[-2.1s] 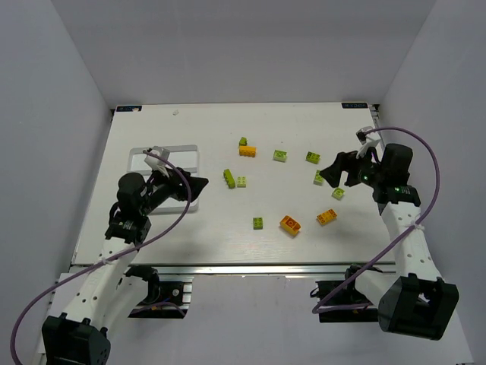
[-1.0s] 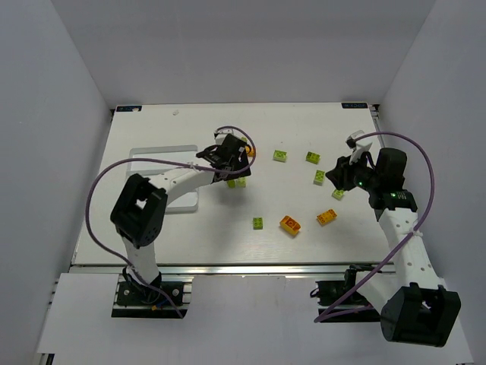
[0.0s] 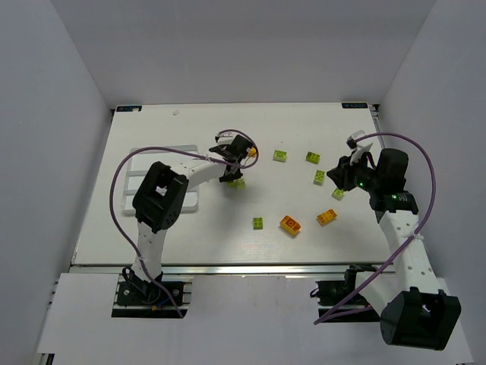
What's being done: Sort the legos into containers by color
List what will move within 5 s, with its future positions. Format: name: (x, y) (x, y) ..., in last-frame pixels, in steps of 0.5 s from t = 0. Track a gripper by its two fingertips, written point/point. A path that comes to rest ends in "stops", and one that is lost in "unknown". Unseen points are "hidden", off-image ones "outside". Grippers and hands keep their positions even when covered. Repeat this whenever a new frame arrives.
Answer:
long green brick: (229, 179) (199, 187) (173, 196) (174, 198) (174, 198) (174, 198) (174, 198) hidden hidden (174, 198) (174, 198)
green square brick: (313, 157) (313, 157) (313, 157) (313, 157) (313, 157) (313, 157) (310, 158) (294, 161) (258, 170) (202, 186) hidden
robot's left gripper: (225, 177)/(231, 176) (178, 174)/(184, 171) (169, 198)/(173, 194) (167, 190)/(171, 186) (179, 179)/(197, 178) (180, 178)/(199, 181) (181, 178)/(200, 182) (181, 178)/(200, 182) (180, 175)/(199, 186) stops
robot's right gripper: (328, 172)/(332, 170) (327, 172)/(327, 172) (325, 173)/(329, 171) (314, 181)/(324, 172) (306, 178)/(319, 170) (304, 156)/(318, 143) (308, 164)/(318, 150) (313, 161)/(317, 156) (244, 173)/(246, 166) (188, 190)/(190, 185) (179, 194)/(183, 186)

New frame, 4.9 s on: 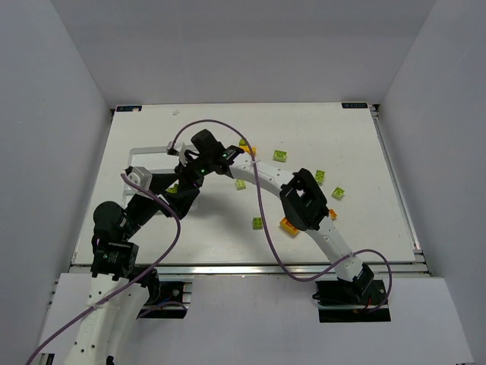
green square brick: (258, 223) (258, 223) (258, 223) (258, 223) (257, 224) (253, 226) hidden (181, 196) (181, 195) (181, 195) hidden
robot's left gripper: (180, 174)/(198, 188) (182, 175)/(199, 187) (209, 185)/(218, 190) (242, 217)/(261, 220) (244, 215)/(264, 218) (250, 220)/(259, 221) (200, 184)/(209, 182) (171, 189)/(180, 187) (173, 187)/(189, 184) (226, 144)/(243, 141) (238, 132)/(253, 131)
robot's right gripper: (178, 193)/(180, 187) (186, 196)/(190, 187) (270, 170)/(284, 161) (304, 172)/(308, 171) (309, 170)/(313, 168) (312, 170)/(316, 168) (312, 172)/(315, 170) (311, 172)/(315, 170) (310, 173)/(315, 170) (309, 174)/(316, 169) (306, 178)/(312, 171)

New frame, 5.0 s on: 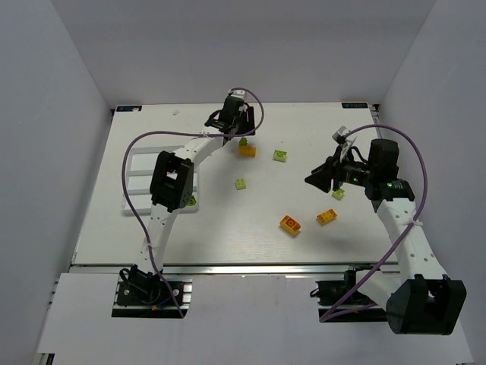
small green brick: (243, 141) (236, 147) (230, 152) hidden (157, 194) (162, 199) stops
light green rectangular brick: hidden hidden hidden hidden hidden hidden (319, 177) (319, 177) (319, 177) (308, 174) (254, 163)
robot's left gripper: (238, 130)/(254, 130) (236, 141)/(248, 141) (232, 147)/(238, 147) (174, 155)/(181, 153) (151, 192)/(158, 189) (147, 193)/(165, 186) (171, 165)/(188, 164) (175, 165)/(193, 165) (174, 164)/(192, 164) (170, 164)/(189, 163) (163, 162)/(182, 161)
robot's right gripper: (305, 178)/(311, 171) (304, 179)/(310, 172) (304, 179)/(310, 173) (304, 178)/(305, 177) (302, 180)/(307, 176) (301, 183)/(308, 176) (310, 184)/(327, 172) (311, 181)/(327, 174) (312, 177)/(327, 176) (315, 177)/(323, 177) (256, 167)/(261, 161)

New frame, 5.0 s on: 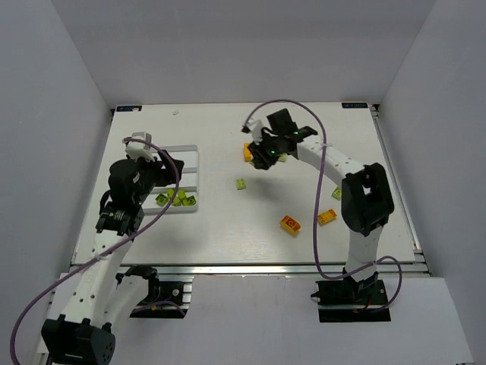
light green rectangular brick: (256, 163) (201, 170) (187, 172) hidden hidden hidden hidden hidden (168, 179) stops
light green square brick: (241, 184) (241, 184) (241, 184) (241, 184) (241, 184) (241, 184) (241, 184) hidden hidden (185, 180) (185, 180)
robot's left gripper: (163, 162)/(182, 161) (148, 157)/(169, 157) (149, 157)/(170, 157) (175, 158)/(177, 159) (217, 174)/(234, 175) (228, 182)/(249, 182) (236, 183)/(243, 183) (209, 170)/(218, 169) (181, 174)/(189, 172) (172, 175)/(190, 172) (175, 164)/(193, 162)
robot's right gripper: (256, 167)/(260, 161) (201, 173)/(203, 166) (186, 176)/(191, 167) (210, 173)/(210, 173) (280, 167)/(294, 160) (296, 173)/(309, 168) (298, 172)/(310, 166) (299, 172)/(311, 167) (297, 176)/(309, 167) (290, 172)/(302, 158) (278, 161)/(285, 145)

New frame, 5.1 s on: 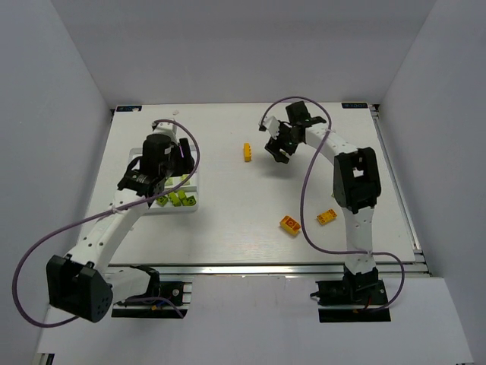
light green wide brick: (280, 156) (282, 155) (221, 170) (179, 182) (179, 181) (179, 181) hidden hidden hidden hidden hidden
robot's left gripper: (174, 162)/(193, 161) (171, 159)/(190, 158) (158, 157)/(178, 156) (141, 153)/(162, 151) (142, 153)/(164, 151) (162, 153)/(177, 154) (195, 162)/(212, 170) (196, 163)/(214, 171) (195, 162)/(213, 171) (194, 162)/(212, 170) (170, 154)/(193, 161)
robot's right gripper: (277, 160)/(284, 145) (280, 157)/(282, 151) (221, 169)/(222, 162) (181, 186)/(182, 178) (179, 179)/(182, 167) (208, 179)/(211, 172) (298, 166)/(316, 153) (334, 187)/(352, 179) (334, 196)/(349, 189) (334, 196)/(341, 192) (243, 161)/(246, 153)

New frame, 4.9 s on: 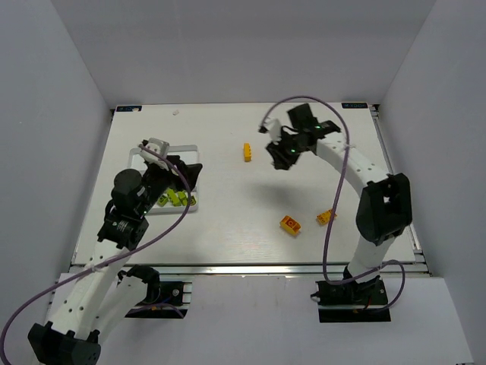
long orange brick: (247, 152) hidden (247, 152) (247, 152) (247, 152) (247, 152) (247, 152) (247, 152) (241, 150) (214, 146) (180, 152)
robot's left gripper: (180, 156)/(201, 163) (162, 154)/(187, 161) (161, 154)/(187, 160) (162, 154)/(188, 160) (176, 157)/(182, 158) (195, 160)/(214, 167) (224, 149)/(243, 150) (239, 145)/(257, 146) (242, 153)/(248, 153) (206, 139)/(212, 137) (171, 153)/(175, 149)
robot's right gripper: (276, 168)/(280, 161) (197, 177)/(198, 169) (181, 174)/(184, 166) (182, 178)/(186, 164) (216, 161)/(218, 157) (277, 188)/(286, 176) (293, 185)/(302, 176) (297, 185)/(305, 176) (300, 185)/(308, 176) (302, 186)/(307, 181) (302, 186)/(308, 182)

